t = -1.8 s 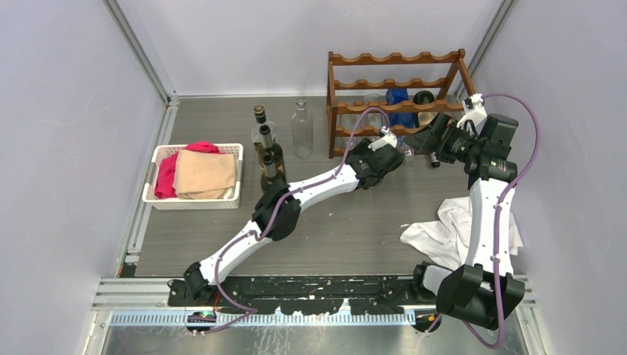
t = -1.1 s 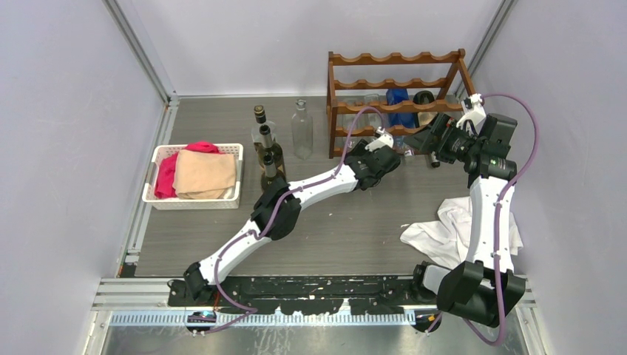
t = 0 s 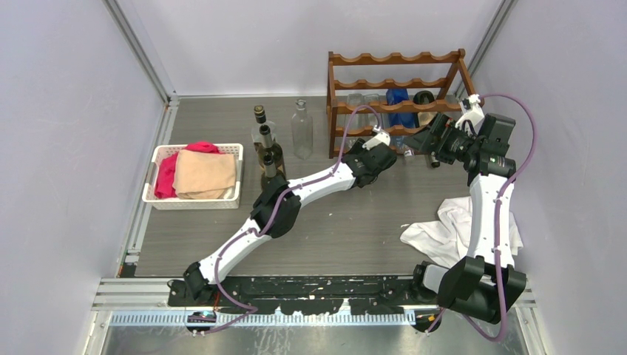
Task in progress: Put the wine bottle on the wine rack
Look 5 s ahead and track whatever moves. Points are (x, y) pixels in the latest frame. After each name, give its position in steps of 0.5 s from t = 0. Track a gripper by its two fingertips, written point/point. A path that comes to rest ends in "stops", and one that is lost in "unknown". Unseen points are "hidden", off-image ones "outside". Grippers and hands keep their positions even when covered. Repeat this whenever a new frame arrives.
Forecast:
robot's left gripper: (348, 157)/(354, 160) (349, 156)/(356, 159) (347, 152)/(355, 154) (347, 151)/(355, 152) (345, 156)/(360, 160) (347, 160)/(365, 167) (350, 179)/(367, 190) (347, 223)/(358, 241) (315, 197)/(330, 227) (251, 147)/(279, 163) (233, 165)/(260, 175)
robot's right gripper: (405, 140)/(424, 148) (405, 140)/(425, 148) (405, 141)/(424, 149) (405, 142)/(424, 149) (404, 143)/(424, 150) (403, 146)/(423, 151) (403, 153)/(426, 153) (402, 156)/(424, 154) (379, 183)/(391, 170) (369, 190)/(382, 178) (369, 192)/(383, 180)

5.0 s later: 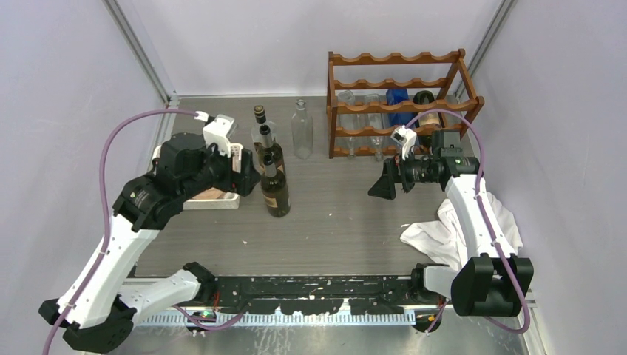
dark wine bottle with white and brown label: (274, 191) (274, 191) (274, 191) (275, 190) (279, 192) (316, 203) (336, 203) (339, 201) (342, 201) (342, 202) (347, 214)
robot's left gripper: (233, 165)/(260, 175) (231, 169)/(256, 172) (252, 160)/(283, 163) (257, 156)/(274, 158) (271, 163)/(280, 165) (297, 173)/(306, 173) (306, 174)/(314, 172) (305, 172)/(312, 170) (307, 176)/(314, 173) (303, 177)/(310, 173) (286, 190)/(305, 184)
robot's right gripper: (369, 192)/(383, 180) (365, 195)/(379, 183) (364, 197)/(378, 185) (364, 197)/(378, 185) (363, 198)/(376, 185) (352, 211)/(357, 191) (348, 215)/(356, 192) (350, 218)/(357, 193) (349, 224)/(353, 197) (351, 225)/(353, 202) (360, 235)/(359, 211)

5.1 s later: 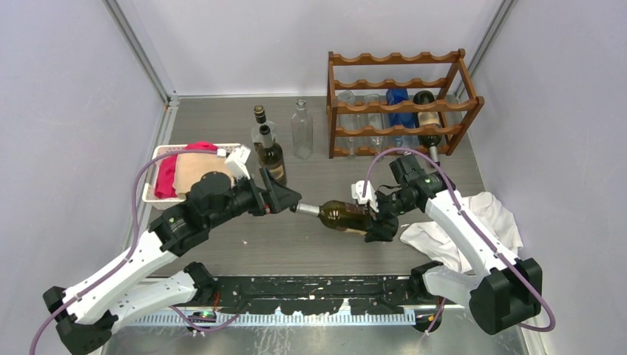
dark wine bottle with white and brown label: (348, 217) (359, 240) (360, 251) (360, 255) (357, 255) (353, 254) (349, 253) (342, 233) (337, 198) (341, 162) (348, 138)
robot's left gripper: (280, 197)/(300, 195) (298, 236)/(312, 239) (329, 251)/(345, 255) (359, 253)/(373, 253) (372, 258)/(382, 257) (365, 258)/(374, 257) (349, 256)/(358, 256) (334, 244)/(347, 246) (331, 203)/(350, 204) (337, 165)/(354, 157) (348, 149)/(365, 137)
robot's right gripper: (365, 239)/(362, 215) (387, 245)/(372, 221) (388, 244)/(368, 224) (387, 246)/(366, 228) (394, 250)/(372, 232) (388, 250)/(366, 225) (392, 237)/(375, 208) (388, 215)/(391, 183) (372, 192)/(385, 178) (362, 193)/(373, 189) (357, 185)/(367, 182)

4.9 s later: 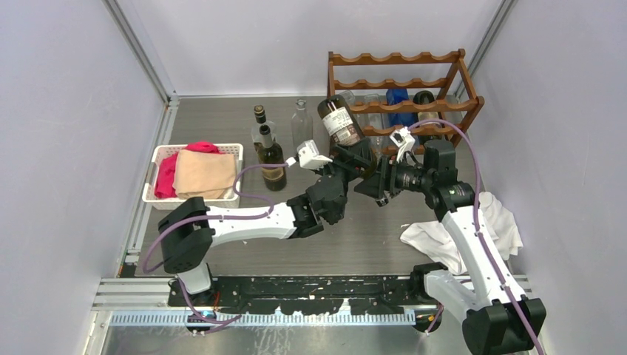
dark wine bottle with white and brown label: (348, 138) (346, 136) (360, 140) (370, 158) (373, 171) (385, 172) (404, 171) (427, 169) (447, 158) (454, 154) (457, 153)
robot's left gripper: (348, 149)/(365, 138) (347, 147)/(363, 136) (339, 155)/(358, 142) (332, 168)/(354, 168) (298, 104)/(324, 101) (304, 108)/(334, 104) (288, 110)/(324, 121) (282, 115)/(314, 137) (268, 128)/(299, 153) stops
robot's right gripper: (356, 187)/(367, 183) (358, 182)/(363, 180) (371, 179)/(375, 178) (383, 192)/(388, 190) (389, 206)/(395, 203) (400, 206)/(406, 204) (416, 207)/(423, 205) (436, 205)/(443, 204) (450, 193)/(458, 193) (453, 188)/(461, 190) (456, 186)/(464, 188)

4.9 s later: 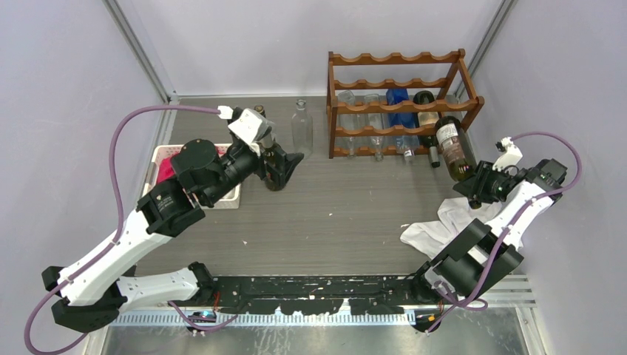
dark wine bottle with white and brown label: (457, 154) (460, 149) (454, 139) (448, 120) (446, 107) (445, 100) (444, 97) (445, 96) (446, 95) (439, 94) (436, 94)
robot's right gripper: (456, 187)/(464, 188) (458, 182)/(466, 183) (450, 169)/(458, 169) (446, 152)/(454, 153) (444, 141)/(452, 141) (442, 133)/(451, 134) (440, 129)/(449, 130) (440, 128)/(449, 128) (441, 126)/(450, 127) (439, 118)/(453, 118) (437, 118)/(453, 117)

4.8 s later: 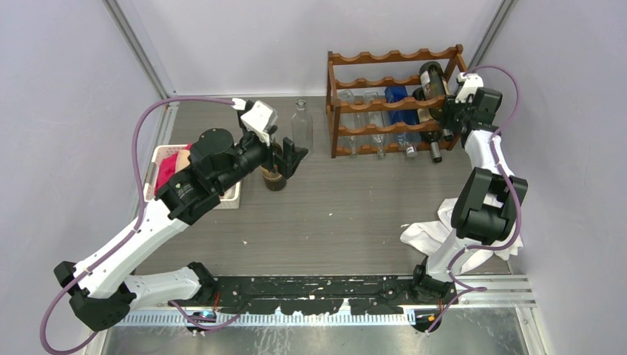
dark wine bottle with gold label: (271, 164) (271, 164) (271, 164) (271, 164) (271, 164) (272, 163) (293, 177) (325, 198) (333, 189) (335, 189) (336, 201)
robot's left gripper: (278, 128)/(306, 148) (278, 128)/(307, 149) (271, 126)/(300, 147) (242, 144)/(275, 155) (253, 143)/(277, 149) (262, 136)/(274, 137) (272, 153)/(280, 153) (296, 168)/(302, 166) (301, 163)/(307, 160) (303, 164)/(308, 161) (296, 183)/(308, 175)
robot's right gripper: (439, 118)/(452, 117) (436, 117)/(457, 114) (404, 144)/(427, 136) (392, 166)/(410, 161) (389, 168)/(408, 163) (389, 169)/(407, 163) (374, 179)/(388, 168) (350, 209)/(357, 188) (352, 219)/(358, 194) (351, 216)/(357, 194) (356, 222)/(359, 199)

